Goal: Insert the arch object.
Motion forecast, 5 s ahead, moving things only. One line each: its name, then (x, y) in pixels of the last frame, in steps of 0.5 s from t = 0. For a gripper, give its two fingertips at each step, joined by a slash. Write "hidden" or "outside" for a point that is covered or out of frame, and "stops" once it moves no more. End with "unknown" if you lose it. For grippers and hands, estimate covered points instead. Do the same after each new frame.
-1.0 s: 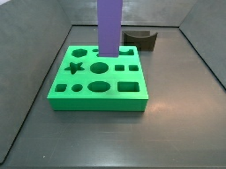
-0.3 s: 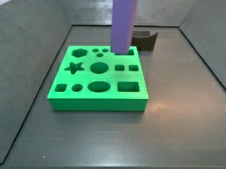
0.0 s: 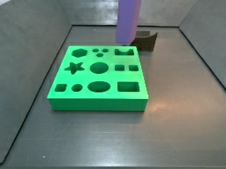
purple arch peg: (129, 17) (128, 17) (126, 18) (125, 23) (126, 26) (127, 27) (126, 28) (126, 28) (124, 29) (124, 31) (123, 34)
green block with shaped holes: (99, 78) (99, 78) (99, 78) (99, 78) (99, 78) (98, 79) (97, 80) (96, 82) (96, 83) (97, 87) (98, 90)
gripper: outside outside outside (140, 7)/(135, 2) (141, 12)/(139, 6) (143, 15)/(141, 10) (143, 17)/(142, 12) (141, 19)/(139, 14) (139, 17)/(136, 12) (140, 18)/(135, 13) (138, 23)/(133, 18)

